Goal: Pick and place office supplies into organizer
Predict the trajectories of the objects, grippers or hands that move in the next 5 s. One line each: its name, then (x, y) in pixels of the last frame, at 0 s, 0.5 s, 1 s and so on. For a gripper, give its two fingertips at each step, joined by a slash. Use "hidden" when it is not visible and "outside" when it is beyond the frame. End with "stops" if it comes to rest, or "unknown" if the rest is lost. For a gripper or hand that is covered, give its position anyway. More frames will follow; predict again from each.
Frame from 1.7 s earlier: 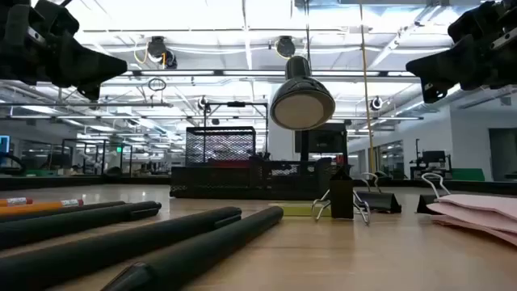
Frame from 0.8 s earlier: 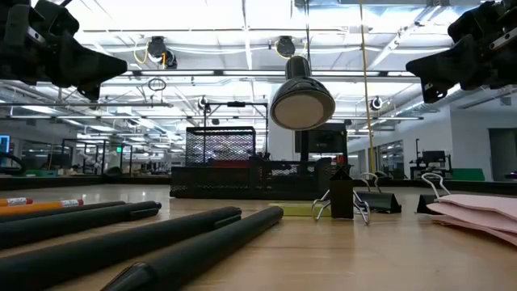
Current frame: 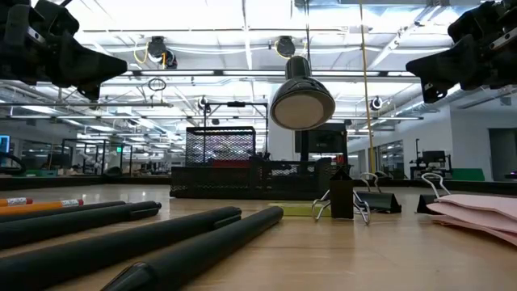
robot's left gripper: (129, 67)/(127, 64) (129, 67)/(127, 64) (129, 67)/(127, 64) (129, 67)/(127, 64) (129, 67)/(127, 64) (130, 64)/(128, 61) (132, 77)/(130, 75) (134, 68)/(133, 66) stops
robot's right gripper: (411, 71)/(411, 71) (411, 71)/(411, 71) (411, 71)/(411, 71) (411, 71)/(411, 71) (411, 71)/(411, 71) (411, 71)/(411, 71) (406, 77)/(406, 77) (409, 66)/(409, 66) (414, 2)/(406, 9) (357, 38)/(349, 47) (379, 109)/(365, 121)

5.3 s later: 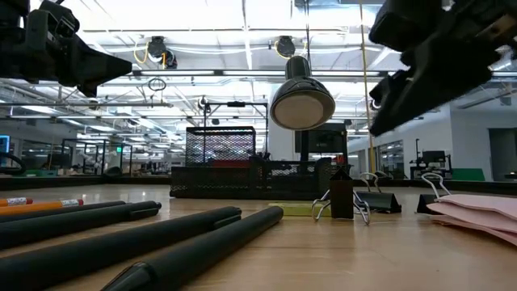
black binder clip: (433, 198) (433, 198) (433, 198) (433, 198) (433, 198) (433, 198) (433, 198) (426, 178) (415, 145) (364, 133) (285, 134)
robot's right gripper: (394, 128)/(376, 139) (435, 150)/(408, 163) (425, 152)/(401, 164) (426, 172)/(397, 183) (437, 184)/(409, 193) (435, 191)/(413, 197) (434, 192)/(415, 196) (425, 191)/(421, 192) (412, 153)/(411, 154) (294, 30)/(294, 31) (223, 116)/(223, 116)

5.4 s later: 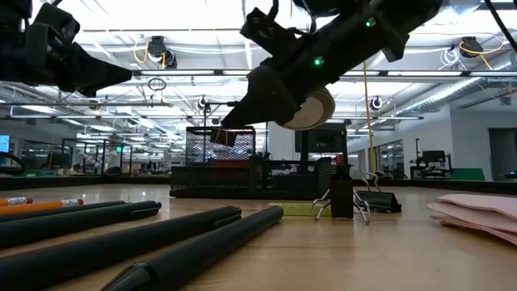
black binder clip: (223, 136) (226, 158) (227, 179) (226, 183) stops
black binder clip: (376, 197) (376, 197) (376, 197) (376, 197) (376, 197) (376, 197) (376, 197) (376, 196) (376, 194) (313, 64) (283, 85)
robot's right gripper: (225, 129)/(225, 129) (226, 158)/(226, 158) (226, 165)/(227, 164) (229, 120)/(233, 116) (314, 124)/(314, 121) (349, 165)/(344, 165) (360, 166)/(353, 167) (357, 204)/(353, 199) (351, 195)/(351, 195) (297, 60)/(297, 60) (265, 83)/(265, 83)

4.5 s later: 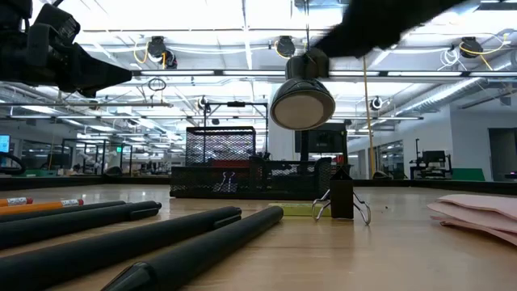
black binder clip: (313, 64) (283, 85) (242, 79) (206, 108) (208, 139) (214, 158) (217, 177) (217, 183) stops
robot's right gripper: (297, 60)/(297, 60) (265, 83)/(265, 83) (229, 72)/(230, 72) (190, 103)/(190, 103) (199, 131)/(199, 131) (206, 160)/(206, 160) (208, 167)/(209, 165) (199, 153)/(205, 148) (237, 105)/(238, 100) (310, 164)/(306, 157) (308, 142)/(303, 137)

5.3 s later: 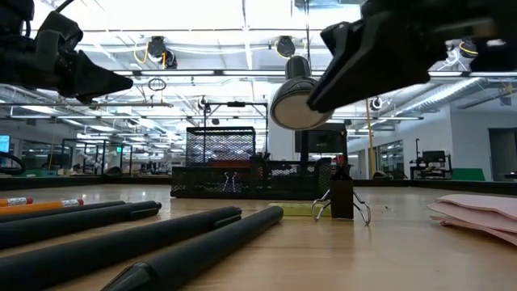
black binder clip: (342, 200) (342, 200) (342, 200) (342, 200) (342, 200) (343, 199) (347, 195) (336, 183) (312, 133) (233, 66) (204, 106)
robot's right gripper: (310, 112)/(307, 111) (326, 113)/(326, 113) (321, 51)/(320, 51) (354, 92)/(354, 98) (361, 172)/(364, 190) (344, 216)/(353, 224) (347, 223)/(354, 225) (355, 226)/(355, 226) (319, 151)/(319, 151) (234, 94)/(234, 94) (203, 132)/(203, 132)

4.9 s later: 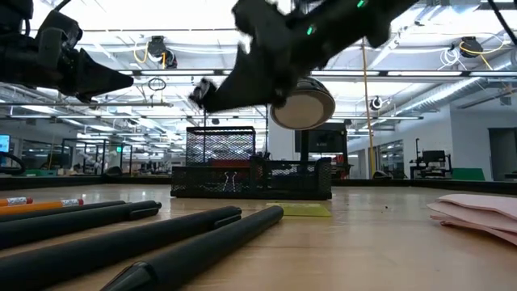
black binder clip: (203, 94) (209, 154) (205, 168) (202, 180) (202, 181) (202, 181) (202, 181) (200, 181) (191, 181) stops
black desk lamp: (302, 105) (302, 105) (302, 105) (302, 105) (302, 105) (300, 105) (292, 107) stops
robot's left gripper: (135, 82)/(134, 81) (135, 83)/(134, 81) (135, 83)/(134, 82) (135, 83)/(134, 81) (135, 83)/(134, 82) (135, 83)/(134, 82) (135, 83)/(134, 82) (135, 83)/(134, 82) (135, 83)/(134, 82) (132, 93)/(131, 91) (134, 95)/(133, 94)
robot's right gripper: (205, 119)/(205, 119) (214, 171)/(214, 171) (214, 173)/(216, 173) (211, 167)/(217, 166) (240, 103)/(244, 100) (296, 127)/(296, 127) (303, 159)/(303, 159) (302, 170)/(302, 170) (303, 169)/(303, 169) (296, 111)/(297, 111) (310, 87)/(311, 91)

